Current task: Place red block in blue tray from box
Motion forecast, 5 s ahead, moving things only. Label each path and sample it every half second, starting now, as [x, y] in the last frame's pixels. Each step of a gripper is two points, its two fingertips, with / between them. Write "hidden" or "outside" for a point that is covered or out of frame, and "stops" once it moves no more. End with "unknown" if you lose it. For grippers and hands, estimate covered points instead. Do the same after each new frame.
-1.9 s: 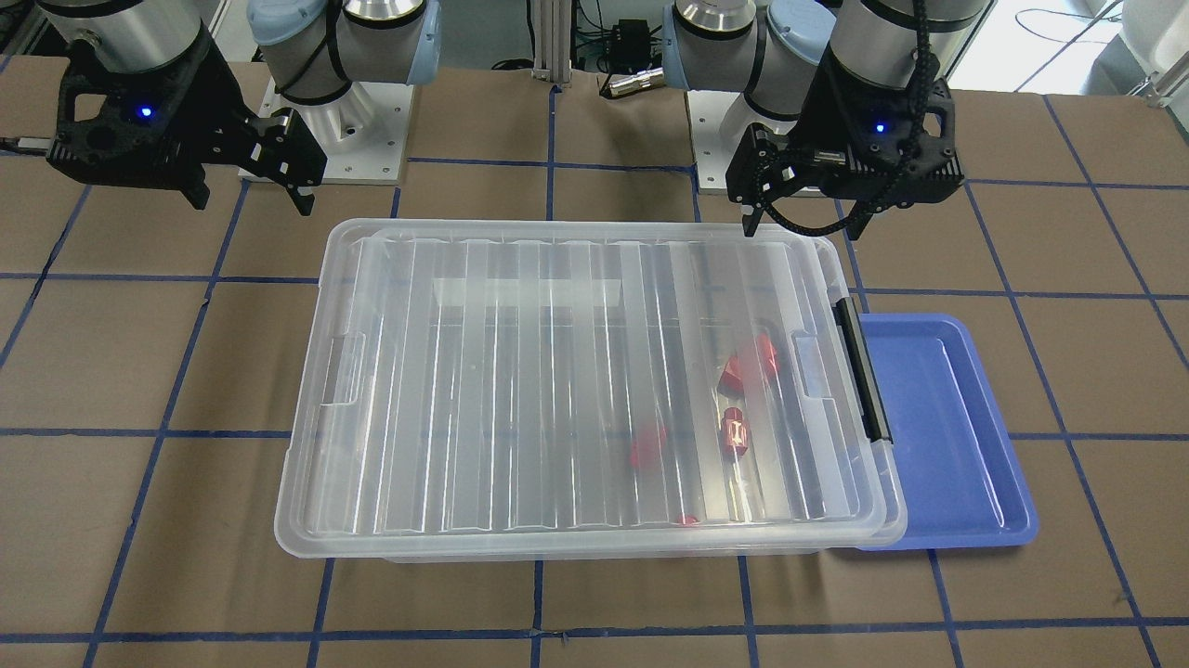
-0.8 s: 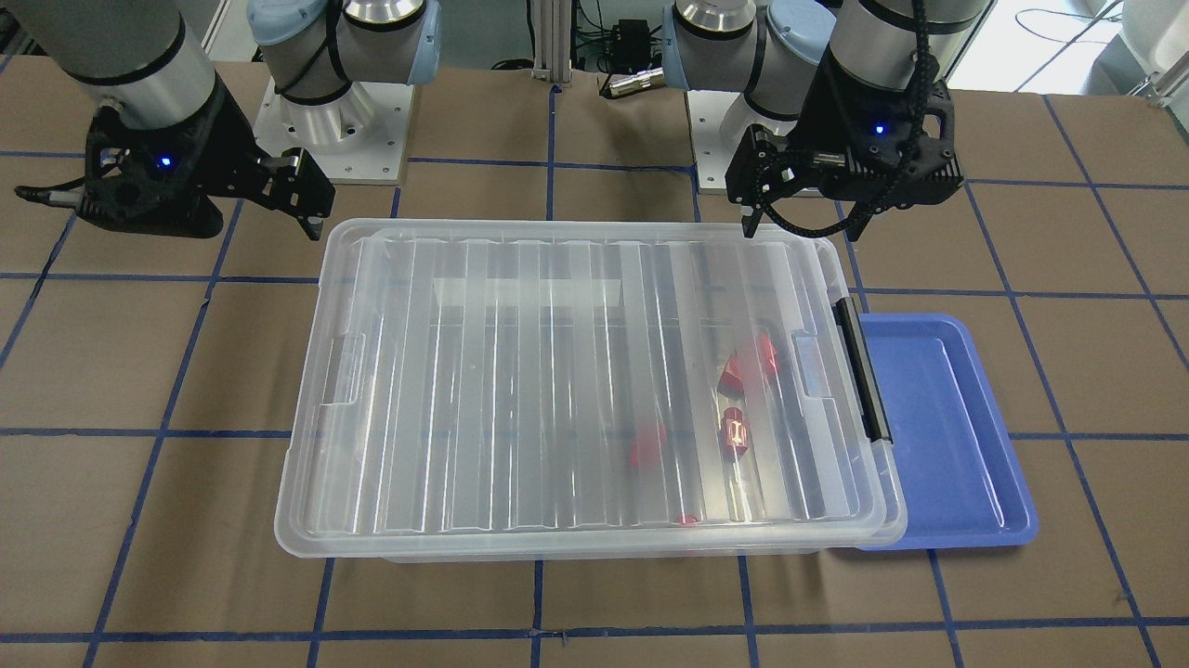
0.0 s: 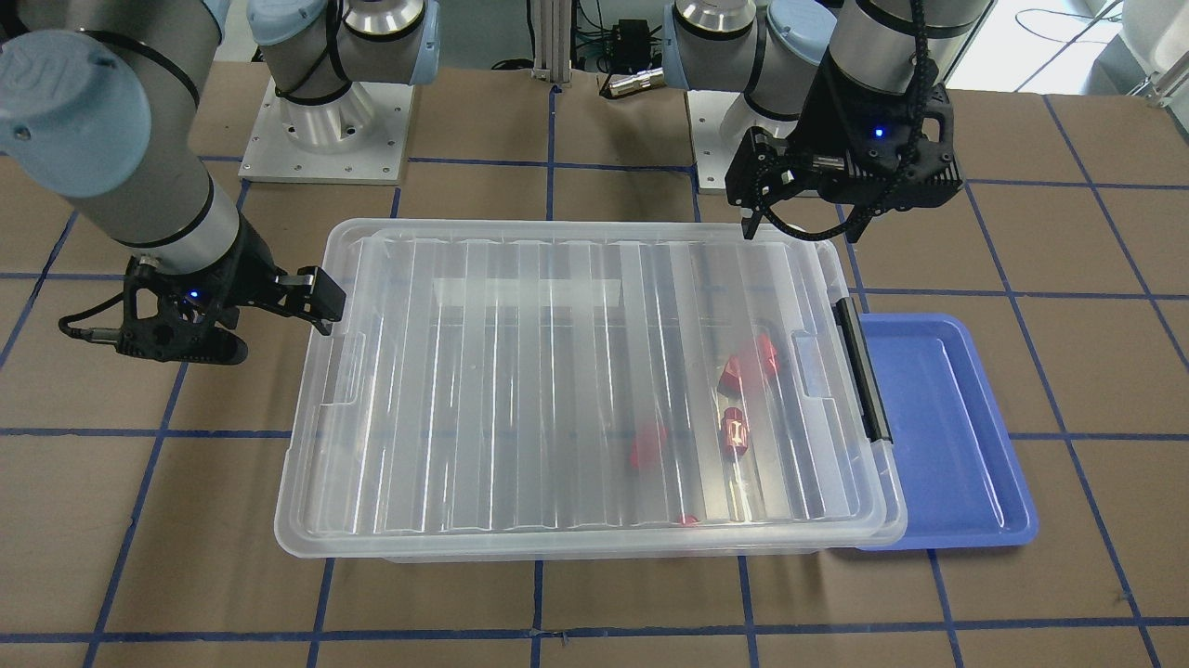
clear plastic box lid: [578, 380] [576, 380] [575, 380] [549, 380] [500, 380] [454, 378] [416, 376] [392, 375] [386, 374] stops
robot's left gripper: [844, 237]/[751, 234] [844, 238]/[751, 234] [844, 239]/[751, 236] [845, 239]/[752, 236] [847, 237]/[753, 234] [856, 233]/[760, 230] [851, 260]/[757, 259] [807, 356]/[723, 355] [780, 389]/[705, 389] [778, 393]/[706, 393] [768, 404]/[699, 404]
robot's right gripper: [325, 326]/[239, 320] [328, 359]/[244, 353] [327, 383]/[245, 376] [296, 387]/[216, 377] [243, 389]/[161, 374] [197, 386]/[113, 374] [151, 381]/[65, 374] [129, 377]/[42, 372] [120, 373]/[30, 368] [100, 364]/[6, 358] [82, 304]/outside

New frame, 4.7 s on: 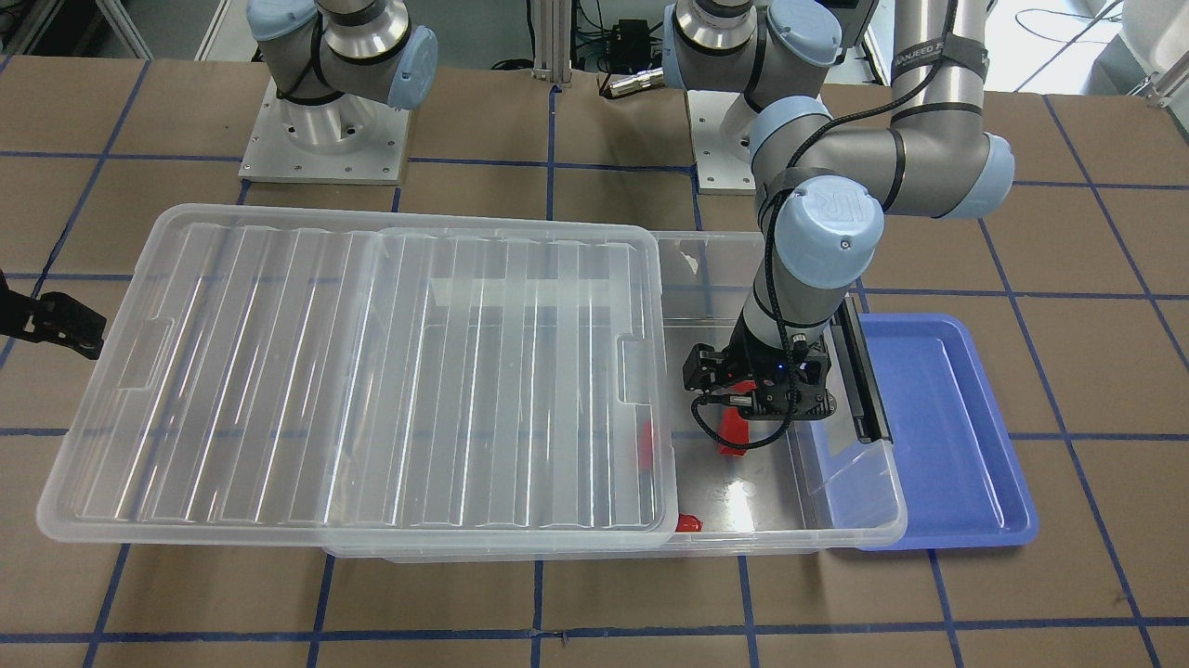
red block: [734, 432] [734, 432] [734, 432] [734, 433] [736, 434] [737, 435] [750, 416] [797, 386] [876, 372] [956, 357] [951, 374]
robot's left gripper: [776, 397]/[705, 397] [765, 408]/[697, 408] [760, 418]/[694, 414] [760, 428]/[699, 423] [761, 431]/[707, 429] [742, 436]/[717, 434] [756, 423]/[729, 421] [794, 379]/[764, 377] [881, 344]/[851, 344] [964, 355]/[939, 355] [978, 382]/[956, 381]
robot's right gripper: [93, 349]/outside [81, 279]/outside [87, 271]/outside [92, 270]/outside [94, 266]/outside [94, 262]/outside [94, 261]/outside [95, 260]/outside [102, 260]/[3, 251] [110, 258]/[13, 249] [113, 260]/[17, 251]

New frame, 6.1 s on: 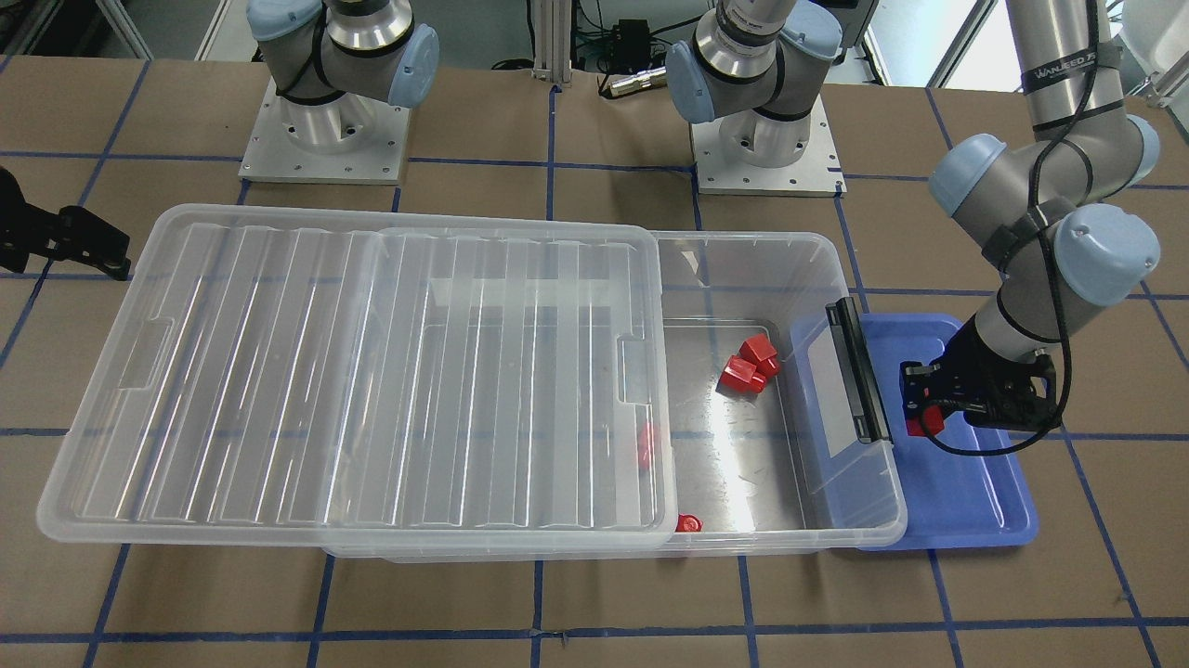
clear plastic box lid: [379, 373] [379, 373] [379, 373] [379, 373] [379, 373] [381, 373] [425, 376] [468, 379] [501, 379] [534, 379] [560, 379]
red block: [923, 416] [903, 441] stops
robot's left gripper: [932, 416]/[906, 414] [973, 410]/[908, 406] [981, 353]/[903, 347] [913, 305]/[821, 302] [865, 275]/[772, 272] [881, 253]/[791, 254] [888, 248]/[794, 247] [869, 253]/[780, 252] stops
robot's right gripper: [121, 271]/[27, 263] [105, 290]/[8, 281] [85, 304]/outside [47, 333]/outside [85, 345]/[2, 329] [99, 344]/[17, 328] [137, 350]/[53, 338] [198, 359]/[114, 346] [263, 361]/[179, 350] [282, 359]/[200, 350] [292, 359]/[210, 351]

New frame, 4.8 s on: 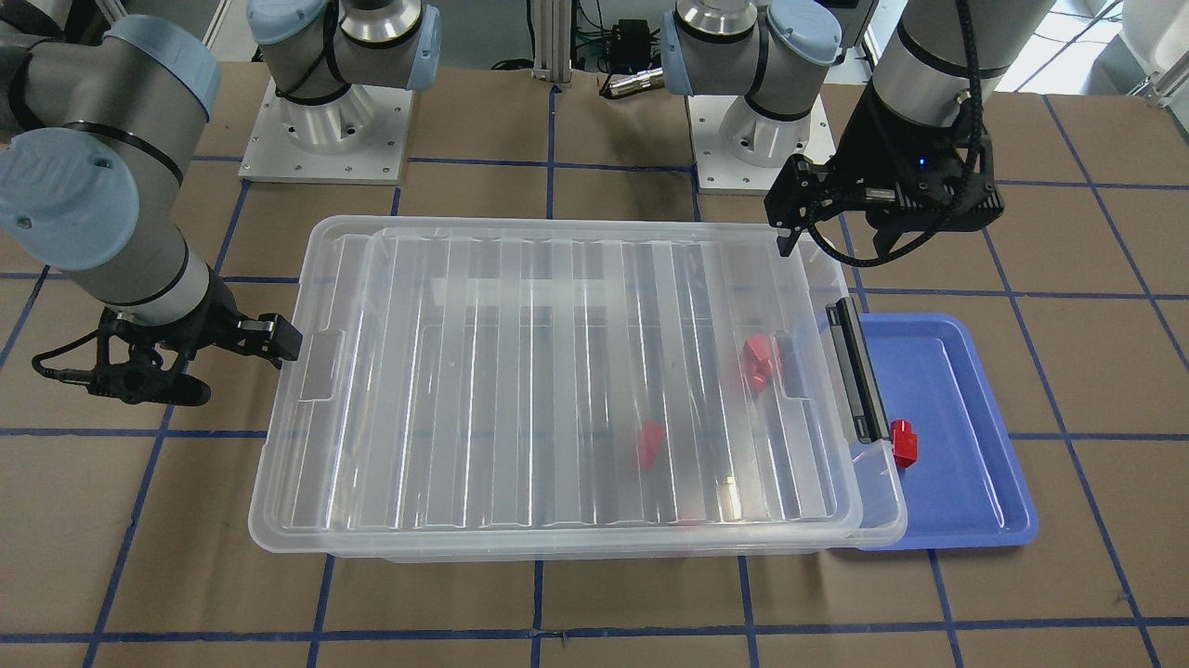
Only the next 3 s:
robot's left gripper: [872, 251]/[784, 251] [866, 253]/[779, 252] [860, 251]/[772, 249] [858, 254]/[770, 252] [860, 242]/[772, 240] [863, 234]/[775, 232] [863, 219]/[775, 218]
robot's right gripper: [291, 359]/[208, 351] [295, 359]/[213, 351] [298, 359]/[217, 352] [300, 359]/[218, 352] [296, 359]/[214, 352] [258, 324]/[169, 314] [287, 254]/[202, 236]

